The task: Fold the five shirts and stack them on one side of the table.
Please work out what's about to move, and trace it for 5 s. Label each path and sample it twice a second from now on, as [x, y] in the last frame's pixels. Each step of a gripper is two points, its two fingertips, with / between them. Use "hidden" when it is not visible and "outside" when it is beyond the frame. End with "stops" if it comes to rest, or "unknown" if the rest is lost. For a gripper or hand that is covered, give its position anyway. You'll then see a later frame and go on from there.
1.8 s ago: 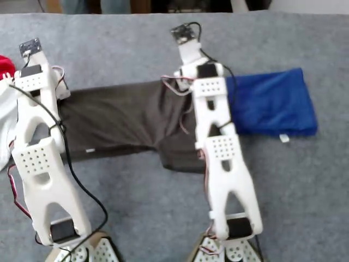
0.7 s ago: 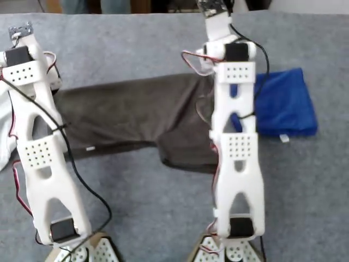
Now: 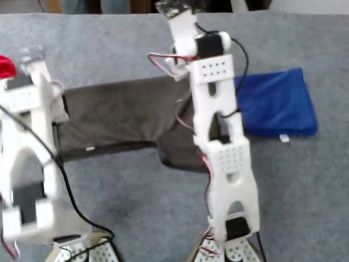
olive green shirt: [139, 119] [139, 119] [139, 119] [139, 119] [139, 119] [139, 119] [134, 116] [130, 113] stops
left gripper: [67, 121]/[56, 123] [68, 152]/[57, 155] [54, 151]/[48, 153] [54, 151]/[50, 153] [54, 151]/[50, 153] [55, 151]/[51, 153] [55, 151]/[51, 153] [55, 151]/[51, 153] [55, 150]/[50, 153] [57, 146]/[48, 152] [57, 131]/[44, 138]
right gripper: [186, 85]/[200, 82] [193, 144]/[204, 134] [203, 177]/[207, 165] [199, 174]/[201, 164] [195, 169]/[196, 162] [190, 164]/[191, 160] [186, 132]/[187, 128] [177, 106]/[179, 102] [178, 97]/[181, 93] [184, 97]/[190, 90] [189, 106]/[196, 100]

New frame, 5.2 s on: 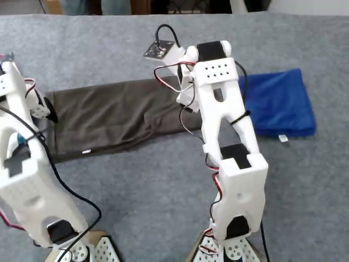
olive green shirt: [129, 113] [129, 113] [131, 113] [141, 111] [154, 109] [166, 107] [172, 106] stops
left gripper: [57, 122]/[43, 129] [59, 134]/[46, 134] [58, 130]/[53, 131] [79, 120]/[75, 121] [118, 111]/[115, 112] [171, 109]/[167, 108] [200, 108]/[197, 107] [208, 102]/[202, 103] [197, 76]/[180, 84] [112, 76]/[100, 82] [79, 87]/[72, 91]
right gripper: [191, 112]/[197, 107] [191, 115]/[196, 111] [190, 116]/[195, 111] [214, 99]/[220, 96] [253, 83]/[259, 81] [307, 80]/[313, 79] [342, 85]/[347, 85] [340, 85]/[344, 85] [309, 80]/[315, 79] [222, 87]/[227, 85] [186, 93]/[190, 91]

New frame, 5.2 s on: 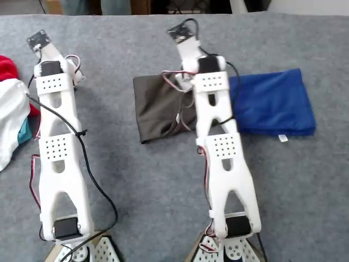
left gripper: [80, 86]/[74, 90] [84, 83]/[78, 87] [88, 81]/[82, 86] [88, 81]/[82, 86] [88, 81]/[82, 86] [88, 81]/[82, 85] [88, 81]/[82, 85] [88, 81]/[82, 85] [88, 81]/[82, 85] [88, 81]/[82, 85] [105, 83]/[99, 86]
right gripper: [190, 92]/[194, 90] [215, 87]/[220, 86] [211, 82]/[215, 80] [190, 101]/[194, 98] [196, 104]/[200, 102] [213, 112]/[217, 110] [210, 104]/[215, 102] [198, 105]/[202, 103] [217, 120]/[222, 118] [239, 131]/[244, 129] [234, 132]/[239, 131]

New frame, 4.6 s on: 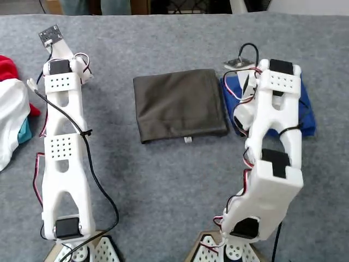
olive green shirt: [179, 105] [179, 106] [179, 106] [181, 107] [181, 107] [181, 107] [181, 106] [182, 105] [186, 102] [189, 99] [224, 93]
left gripper: [88, 81]/[82, 85] [109, 83]/[103, 86] [131, 86]/[124, 88] [143, 87]/[137, 88] [118, 73]/[110, 75] [104, 92]/[97, 93] [100, 112]/[94, 113] [96, 128]/[91, 129] [95, 130]/[90, 130] [93, 131]/[88, 132] [93, 132]/[88, 132]
right gripper: [243, 133]/[248, 131] [231, 132]/[236, 131] [220, 132]/[225, 130] [218, 132]/[222, 130] [225, 122]/[230, 120] [227, 145]/[237, 144] [205, 132]/[216, 134] [189, 120]/[201, 124] [199, 112]/[208, 115] [209, 104]/[215, 106] [244, 97]/[249, 97]

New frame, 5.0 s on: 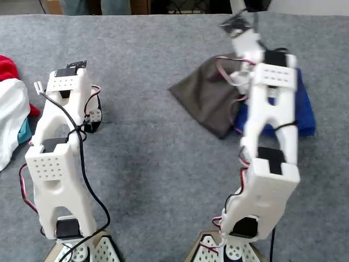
olive green shirt: [224, 93] [276, 97] [280, 98] [284, 99] stops
white shirt: [10, 119] [10, 119] [10, 119] [10, 119] [9, 116] [8, 113] [44, 97] [116, 144] [120, 146] [124, 148] [121, 149]
teal shirt: [16, 128] [16, 128] [16, 128] [16, 128] [16, 129] [15, 129] hidden [22, 109] stops
left gripper: [93, 132]/[88, 132] [93, 132]/[88, 132] [86, 130]/[80, 130] [79, 128]/[73, 128] outside outside [67, 76]/[62, 78] [159, 183]/[154, 179] [132, 128]/[122, 132] [106, 73]/[89, 85] [88, 112]/[81, 113]
right gripper: [244, 97]/[249, 97] [306, 102]/[310, 103] [311, 102]/[315, 103] [315, 103]/[320, 104] [303, 103]/[310, 106] [291, 104]/[300, 108] [291, 104]/[300, 108] [291, 104]/[300, 108] [247, 110]/[257, 111] [204, 116]/[214, 114] [182, 126]/[193, 122]

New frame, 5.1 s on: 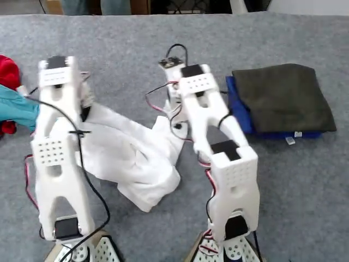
white shirt: [121, 150] [95, 150] [75, 150] [75, 150] [76, 150] [77, 150] [76, 153] [76, 153] [76, 153] [78, 153] [100, 131]
teal shirt: [22, 109] [15, 110] [9, 111] [9, 111] [10, 112] stops
right gripper: [178, 128]/[188, 124] [154, 127]/[163, 122] [133, 125]/[142, 120] [125, 120]/[133, 115] [143, 110]/[154, 104] [141, 147]/[148, 145] [126, 167]/[134, 163] [136, 169]/[145, 163] [140, 161]/[148, 154] [120, 124]/[124, 122] [158, 91]/[162, 89]

